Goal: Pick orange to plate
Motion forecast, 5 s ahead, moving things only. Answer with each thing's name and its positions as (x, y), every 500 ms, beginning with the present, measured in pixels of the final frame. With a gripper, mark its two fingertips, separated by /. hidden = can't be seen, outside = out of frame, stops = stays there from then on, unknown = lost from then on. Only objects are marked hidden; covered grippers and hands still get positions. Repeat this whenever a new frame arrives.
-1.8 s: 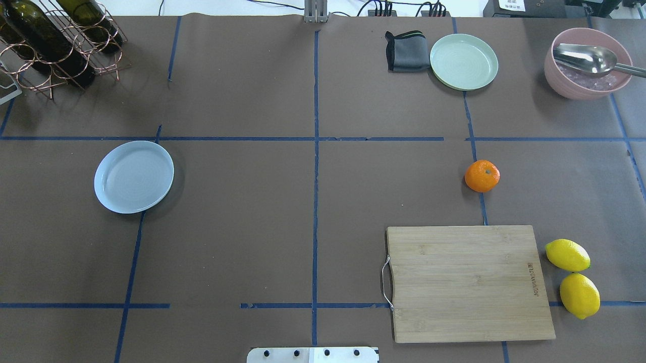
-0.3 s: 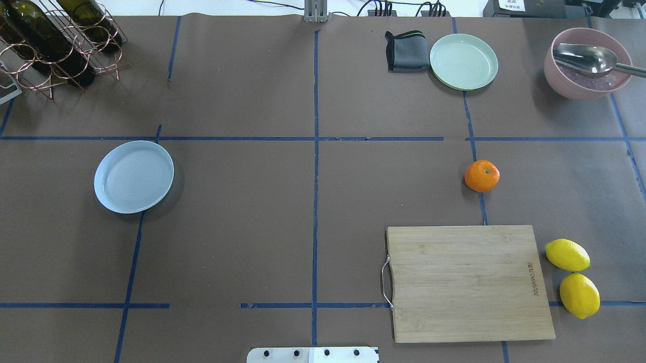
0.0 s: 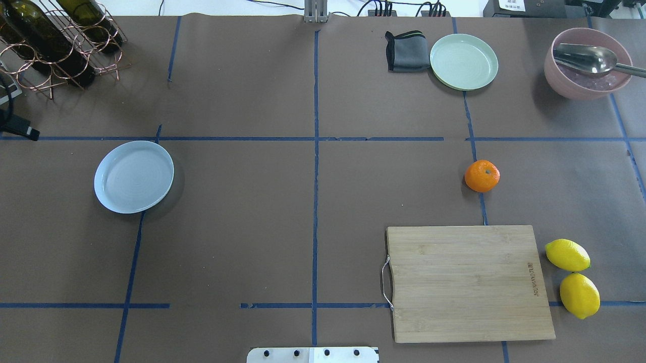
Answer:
light blue plate: (134, 176) (134, 176) (134, 176) (135, 176) (136, 175) (155, 157) (208, 120) (277, 139) (296, 157) (313, 173) (313, 173)
robot's left gripper: (6, 136)/(44, 139) (46, 158)/(83, 156) (70, 177)/(106, 173) (86, 180)/(115, 177) (102, 179)/(104, 178) (98, 159)/(100, 159) (166, 130)/(167, 130) (253, 157)/(254, 156) (275, 179)/(276, 178) (260, 180)/(280, 169) (232, 156)/(264, 138)
robot's right gripper: outside outside (637, 91)/outside (637, 91)/outside (637, 89)/outside (636, 88)/outside (617, 93)/outside (570, 103)/(610, 109) (534, 109)/(574, 116) (514, 118)/(554, 125) (490, 142)/(529, 144)

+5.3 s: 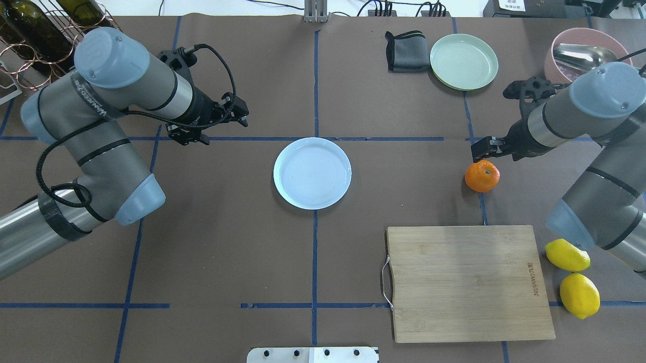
orange: (481, 176) (481, 176) (481, 176) (479, 176) (459, 164) (412, 155) (346, 155) (324, 161) (318, 166) stops
robot's left gripper: (210, 141)/(244, 124) (200, 133)/(236, 117) (199, 131)/(235, 116) (194, 133)/(230, 117) (180, 130)/(218, 119) (130, 123)/(170, 126) (95, 136)/(136, 143) (56, 135)/(98, 143) (15, 130)/(58, 141) outside/(32, 137) outside
robot's right gripper: (477, 158)/(514, 156) (469, 169)/(505, 166) (466, 180)/(501, 175) (464, 182)/(496, 178) (444, 168)/(472, 164) (385, 162)/(414, 162) (332, 158)/(361, 159) (308, 163)/(338, 163) (297, 165)/(334, 166) (313, 143)/(351, 146) (390, 130)/(433, 127)

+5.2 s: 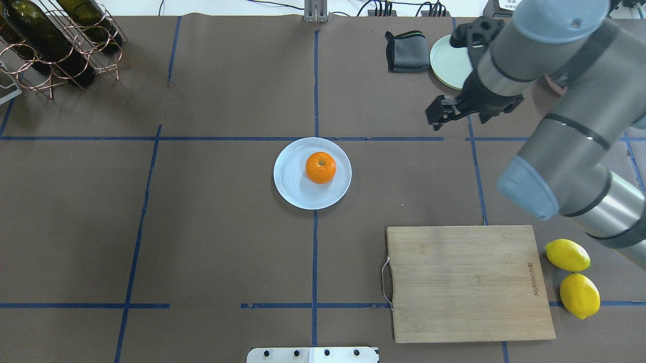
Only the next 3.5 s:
robot's right gripper: (432, 126)/(475, 120) (545, 119)/(587, 108) outside outside outside stops

